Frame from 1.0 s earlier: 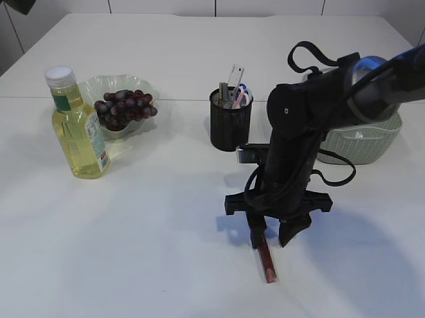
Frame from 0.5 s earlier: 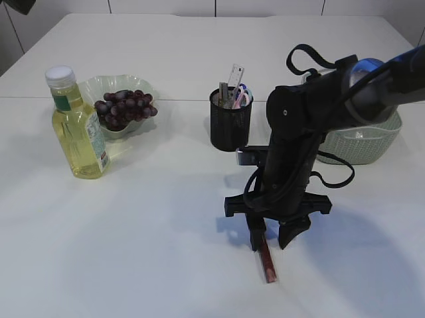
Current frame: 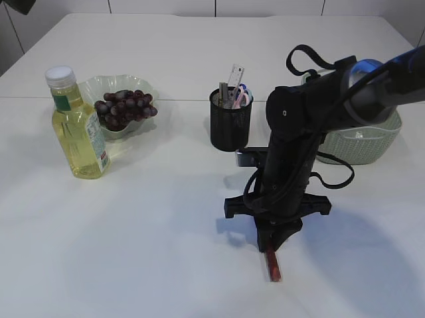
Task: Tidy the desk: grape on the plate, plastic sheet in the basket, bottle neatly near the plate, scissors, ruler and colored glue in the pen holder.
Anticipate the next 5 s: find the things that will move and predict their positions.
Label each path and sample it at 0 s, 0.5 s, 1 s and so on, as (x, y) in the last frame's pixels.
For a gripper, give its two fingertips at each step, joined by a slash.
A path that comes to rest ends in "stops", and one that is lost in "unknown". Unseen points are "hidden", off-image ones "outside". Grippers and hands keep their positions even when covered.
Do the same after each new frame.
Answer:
red glitter glue pen: (270, 250) (270, 243) (271, 235) (265, 194) (244, 104) (224, 41) (220, 40) (224, 57) (228, 67) (230, 82) (226, 120)
robot's left gripper: outside/(27, 3) outside/(26, 3) outside/(26, 3) outside/(26, 3) outside/(26, 3) outside/(26, 1) outside stops
robot's right gripper: (260, 247)/(272, 246) (261, 247)/(271, 246) (265, 244)/(274, 242) (255, 192)/(264, 189) (237, 116)/(246, 114) (226, 41)/(234, 40) (219, 51)/(227, 49) (221, 62)/(228, 60) (223, 70)/(231, 69) (224, 76)/(234, 74) (222, 76)/(240, 72)

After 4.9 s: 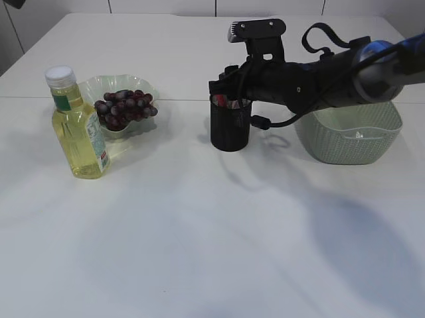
robot's right gripper: (221, 81)/(239, 78) (233, 41)/(254, 39) outside outside outside (413, 63)/outside outside stops

